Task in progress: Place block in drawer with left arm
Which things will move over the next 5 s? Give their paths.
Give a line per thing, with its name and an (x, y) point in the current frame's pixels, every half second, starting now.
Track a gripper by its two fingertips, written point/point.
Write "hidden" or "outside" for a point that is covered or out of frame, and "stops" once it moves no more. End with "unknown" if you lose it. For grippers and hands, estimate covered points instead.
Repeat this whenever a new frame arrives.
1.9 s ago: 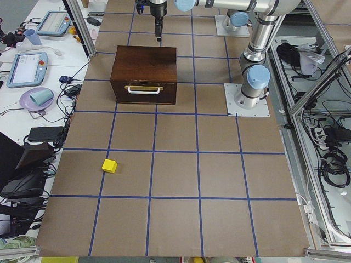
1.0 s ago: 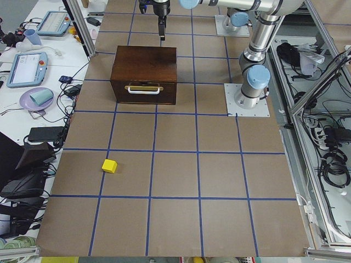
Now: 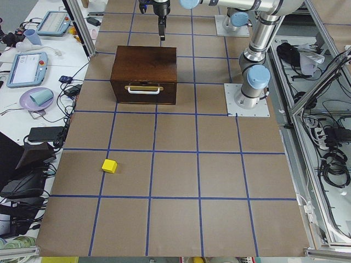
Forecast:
robot's left gripper: (163, 41)/(164, 29) (163, 41)/(164, 29) (159, 45)/(160, 33) (148, 62)/(149, 50) (140, 83)/(141, 70) (136, 97)/(138, 82) (136, 103)/(137, 87) (140, 105)/(142, 89) (142, 105)/(143, 89) (143, 107)/(144, 91) (143, 107)/(144, 93)

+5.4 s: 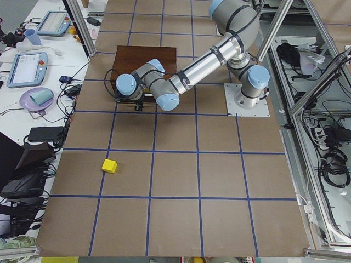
wooden drawer with white handle: (144, 83) (144, 86) (144, 89) (144, 90) (144, 92) (143, 93) (143, 95) (143, 96) stops
robot's left gripper: (142, 107)/(143, 95) (142, 110)/(143, 98) (143, 114)/(144, 102) (143, 116)/(143, 103) (143, 117)/(144, 105) (143, 119)/(144, 106) (144, 121)/(145, 109) (144, 124)/(145, 111) (144, 127)/(145, 115) (142, 127)/(143, 112) (135, 130)/(137, 114)

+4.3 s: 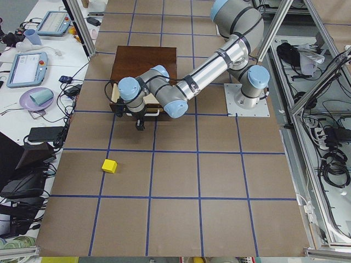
yellow block: (110, 166) (110, 166) (110, 166) (110, 166) (110, 166) (110, 166) (110, 166) (110, 166) (110, 165) (112, 160) (114, 156)
robot's left gripper: (143, 128)/(144, 115) (139, 127)/(141, 111) (128, 138)/(130, 121) (113, 151)/(116, 134) (105, 163)/(113, 147) (103, 168)/(111, 152) (105, 173)/(112, 157) (106, 174)/(113, 158) (107, 173)/(113, 160) (107, 171)/(111, 162) (110, 163)/(114, 154)

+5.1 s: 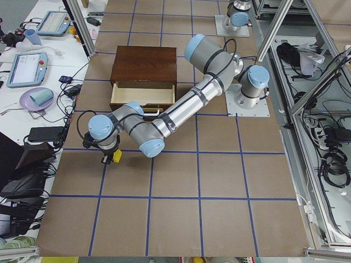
yellow block: (115, 155) (127, 135) (132, 119) (135, 105) (137, 92) (141, 91) (141, 94) (141, 98) stops
robot's left gripper: (112, 160)/(116, 151) (124, 142)/(127, 132) (135, 123)/(136, 113) (138, 107)/(139, 98) (137, 97)/(137, 88) (140, 97)/(140, 89) (142, 101)/(142, 93) (142, 103)/(142, 95) (140, 104)/(140, 90) (141, 97)/(141, 83) (149, 86)/(149, 71)

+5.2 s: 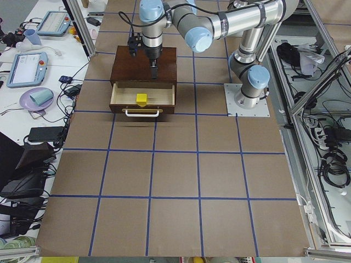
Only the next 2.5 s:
robot's left gripper: (154, 79)/(154, 65) (163, 70)/(162, 55) (163, 62)/(163, 48) (162, 50)/(161, 38) (161, 45)/(161, 34) (159, 45)/(159, 33)

